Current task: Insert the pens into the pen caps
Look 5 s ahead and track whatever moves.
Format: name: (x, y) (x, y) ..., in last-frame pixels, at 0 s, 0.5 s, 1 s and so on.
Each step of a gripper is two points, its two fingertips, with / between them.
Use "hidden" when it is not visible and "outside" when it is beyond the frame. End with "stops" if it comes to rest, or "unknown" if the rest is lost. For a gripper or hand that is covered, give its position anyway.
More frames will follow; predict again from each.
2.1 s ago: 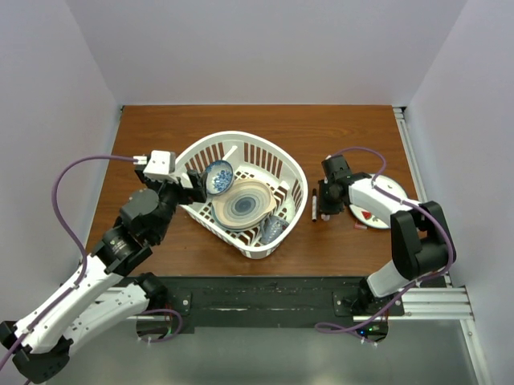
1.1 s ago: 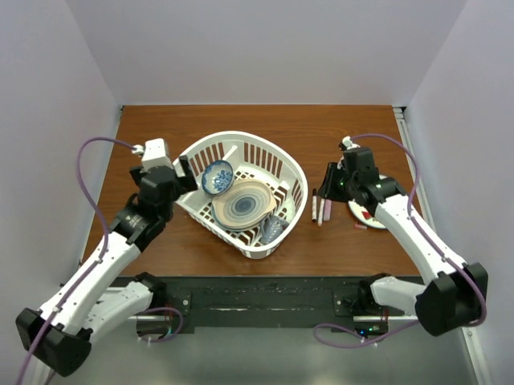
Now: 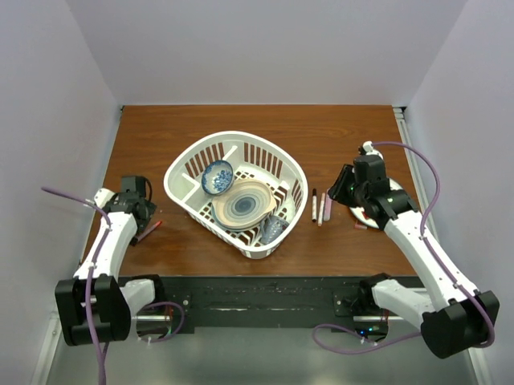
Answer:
pink pen with red tip: (148, 232) (148, 232) (148, 232) (148, 232) (148, 232) (148, 232) (148, 232) (149, 234) (147, 224) (157, 184) (209, 158)
robot's left gripper: (132, 238)/(145, 215) (132, 234)/(147, 213) (97, 189)/(125, 180) (101, 189)/(121, 171) (130, 249)/(136, 224) (137, 257)/(138, 233) (138, 251)/(139, 230) (137, 241)/(138, 237) (138, 233)/(138, 232) (127, 169)/(127, 168) (228, 149)/(228, 149)
robot's right gripper: (329, 191)/(337, 194) (329, 190)/(337, 193) (324, 192)/(333, 194) (324, 193)/(333, 194) (323, 192)/(332, 194) (320, 190)/(331, 192) (320, 189)/(331, 191) (320, 195)/(330, 197) (318, 195)/(329, 197) (312, 188)/(325, 188) (307, 165)/(319, 164)

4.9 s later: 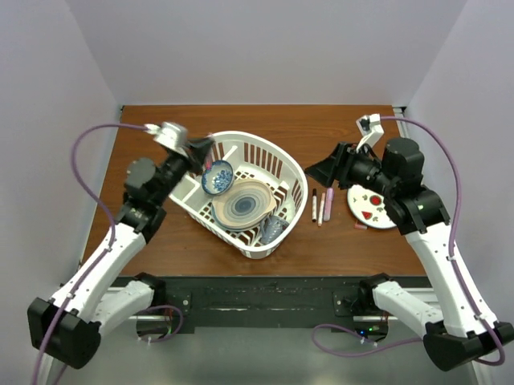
pink pen with red tip: (209, 158) hidden (264, 197) (265, 197) (264, 197) (271, 191) (285, 169) (296, 148) (291, 148) (297, 148) (295, 148)
robot's left gripper: (210, 139)/(210, 139) (267, 190)/(267, 191) (273, 197)/(273, 197) (274, 199)/(274, 199) (274, 198)/(274, 199) (268, 182)/(276, 209) (249, 144)/(278, 165) (283, 153)/(292, 156) (291, 145)/(294, 146) (292, 150)/(296, 150) (289, 152)/(295, 151)
robot's right gripper: (306, 169)/(319, 167) (295, 172)/(301, 171) (278, 189)/(283, 188) (273, 196)/(278, 194) (274, 200)/(277, 199) (279, 199)/(280, 199) (299, 179)/(299, 179) (307, 160)/(307, 159) (303, 162)/(303, 161) stops

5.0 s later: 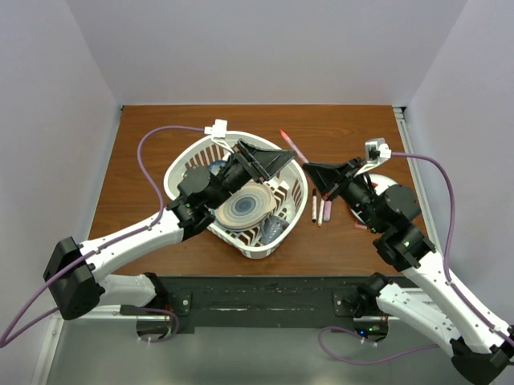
pink pen with red tip: (295, 148) (288, 150) (275, 151) (251, 159) (235, 174) (233, 176) stops
robot's left gripper: (289, 153)/(295, 151) (291, 151)/(293, 150) (291, 149)/(291, 149) (251, 156)/(251, 157) (236, 176)/(237, 177) (234, 177)/(235, 178) stops
robot's right gripper: (305, 164)/(306, 163) (300, 166)/(300, 165) (290, 174)/(297, 170) (304, 199)/(321, 204) (351, 210)/(359, 221) (355, 221)/(359, 231) (357, 218)/(360, 228) (356, 218)/(360, 229) (357, 220)/(360, 230) stops

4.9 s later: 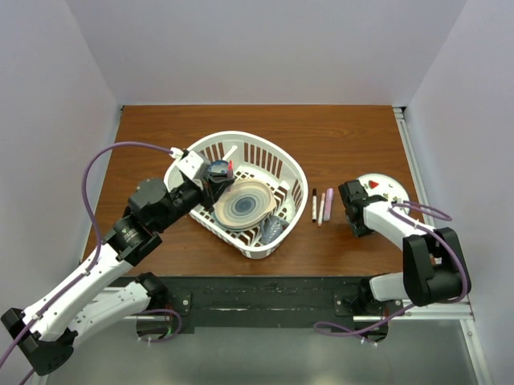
pink pen with red tip: (229, 176) (228, 176) (229, 177) (240, 184) (271, 212) (281, 209) (286, 207) (288, 206) (290, 203) (291, 206) (292, 207)
translucent pink pen cap: hidden hidden hidden (344, 204) (298, 179) (295, 169) (295, 169) (293, 170) (292, 173) (294, 179) (296, 182)
robot's left gripper: (231, 176)/(232, 177) (230, 176)/(231, 177) (230, 176)/(231, 177) (242, 185)/(243, 186) (275, 218)/(275, 219) (284, 213)/(284, 213) (290, 211)/(290, 211) (291, 209)/(291, 209) stops
robot's right gripper: (359, 221)/(362, 231) (361, 225)/(363, 230) (359, 229)/(360, 229) (347, 208)/(347, 209) (296, 172)/(296, 172) (295, 165)/(296, 165) (294, 168)/(295, 168) (293, 169)/(293, 169) (292, 171)/(292, 171) (294, 178)/(294, 177) (295, 183)/(295, 182)

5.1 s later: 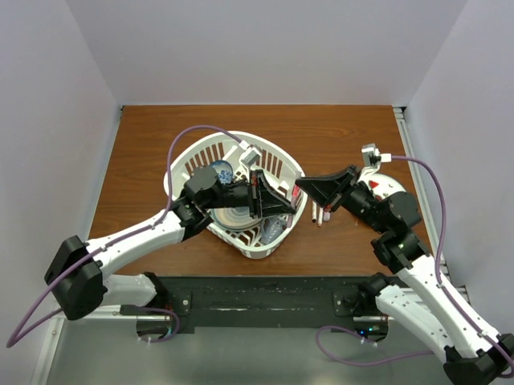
pink pen with red tip: (293, 206) (291, 202) (285, 197) (280, 192) (279, 193) (281, 202) (279, 204) (269, 193) (258, 181) (269, 182) (328, 179)
translucent pink pen cap: (297, 181) (294, 178) (287, 175) (281, 172) (280, 175) (282, 184) (281, 188) (271, 176) hidden hidden hidden
robot's left gripper: (295, 207)/(295, 207) (298, 200)/(298, 200) (296, 188)/(296, 188) (282, 190)/(282, 191) (282, 197)/(282, 197) (284, 202)/(284, 202) (282, 204)/(282, 204) (273, 201)/(273, 201) (261, 180)/(261, 180) (259, 175)/(260, 185) (236, 166)/(252, 185)
robot's right gripper: (296, 181)/(296, 181) (296, 181)/(296, 181) (294, 186)/(299, 182) (290, 166)/(299, 157) (267, 165)/(275, 159) (266, 174)/(267, 173) (266, 178)/(268, 178) (263, 176)/(265, 175) (238, 168)/(245, 165) (244, 165)/(246, 164) (325, 167)/(328, 167)

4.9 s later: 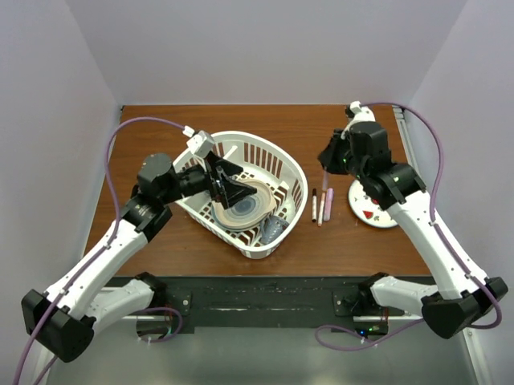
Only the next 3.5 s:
pink pen with red tip: (325, 174) (339, 203) (343, 210) (346, 215) stops
robot's left gripper: (242, 169)/(255, 188) (203, 166)/(229, 179) (194, 162)/(221, 175) (192, 162)/(220, 174) (197, 162)/(223, 175) (201, 161)/(223, 179) stops
robot's right gripper: (320, 157)/(323, 157) (337, 202)/(340, 203) (342, 206)/(344, 207) (339, 207)/(346, 208) (327, 166)/(350, 170) (327, 173)/(349, 172) (326, 177)/(347, 177) (326, 176)/(347, 176)

